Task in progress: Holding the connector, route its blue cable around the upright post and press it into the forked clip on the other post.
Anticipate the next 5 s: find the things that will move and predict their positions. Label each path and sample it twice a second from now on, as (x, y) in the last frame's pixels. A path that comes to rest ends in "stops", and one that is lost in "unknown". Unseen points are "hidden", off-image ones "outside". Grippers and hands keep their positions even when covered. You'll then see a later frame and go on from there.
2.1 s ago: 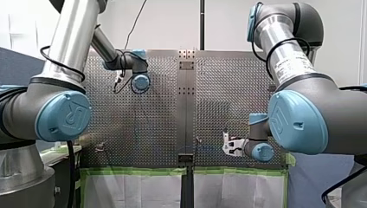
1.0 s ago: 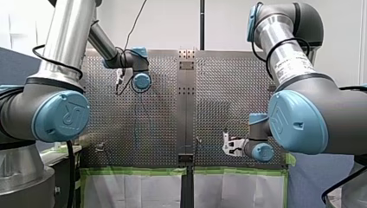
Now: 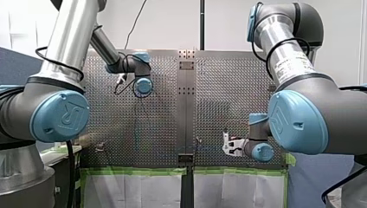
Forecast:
robot's left gripper: (142, 81) (143, 82) (143, 92) (143, 102) (143, 110) (143, 121) (145, 131) (146, 136) (147, 146) (155, 153) (166, 155)

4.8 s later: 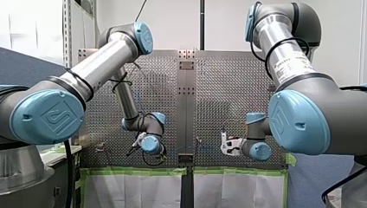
robot's left gripper: (162, 153) (171, 155) (181, 150) (186, 146) (185, 148) (184, 146) (189, 151) (185, 149) (181, 147) stops
robot's right gripper: (233, 142) (233, 142) (233, 142) (232, 142) (230, 141) (226, 141) (226, 141) (226, 140) (226, 140) (226, 141) (233, 142)

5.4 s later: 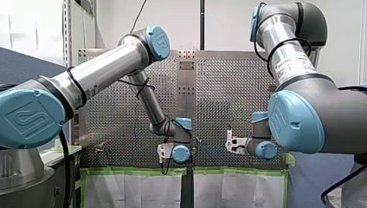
robot's left gripper: (183, 145) (192, 144) (193, 143) (188, 143) (187, 144) (187, 147) (189, 146) (189, 144) (190, 142) stops

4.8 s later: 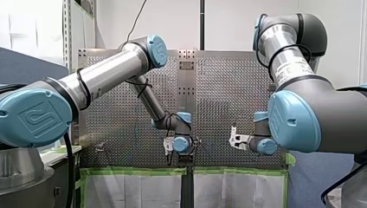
robot's left gripper: (189, 141) (189, 140) (189, 141) (187, 143) (190, 144) (195, 146) (197, 147) (196, 145) (195, 145) (197, 140) (195, 132)

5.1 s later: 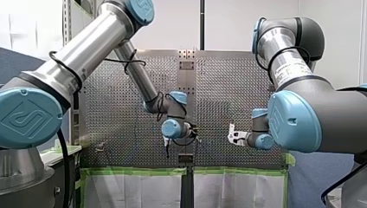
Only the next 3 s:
robot's left gripper: (194, 131) (190, 126) (182, 118) (172, 112) (164, 110) (156, 106) (158, 104)

